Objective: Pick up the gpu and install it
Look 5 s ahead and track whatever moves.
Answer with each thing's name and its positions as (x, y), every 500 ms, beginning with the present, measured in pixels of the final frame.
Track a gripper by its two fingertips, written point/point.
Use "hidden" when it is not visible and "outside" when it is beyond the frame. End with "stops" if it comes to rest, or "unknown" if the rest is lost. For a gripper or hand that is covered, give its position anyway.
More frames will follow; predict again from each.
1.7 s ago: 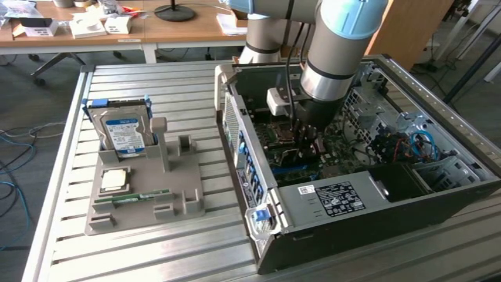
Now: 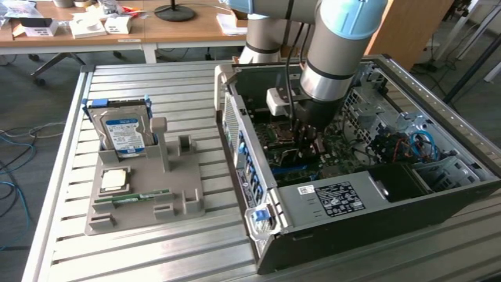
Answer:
gripper: (295, 154)/(298, 160) (295, 154)/(297, 160) (295, 154)/(297, 160) (294, 153)/(297, 160) (294, 151)/(299, 162) (295, 147)/(300, 158) (297, 141)/(302, 152) (298, 138)/(303, 149) (299, 136)/(304, 148) stops

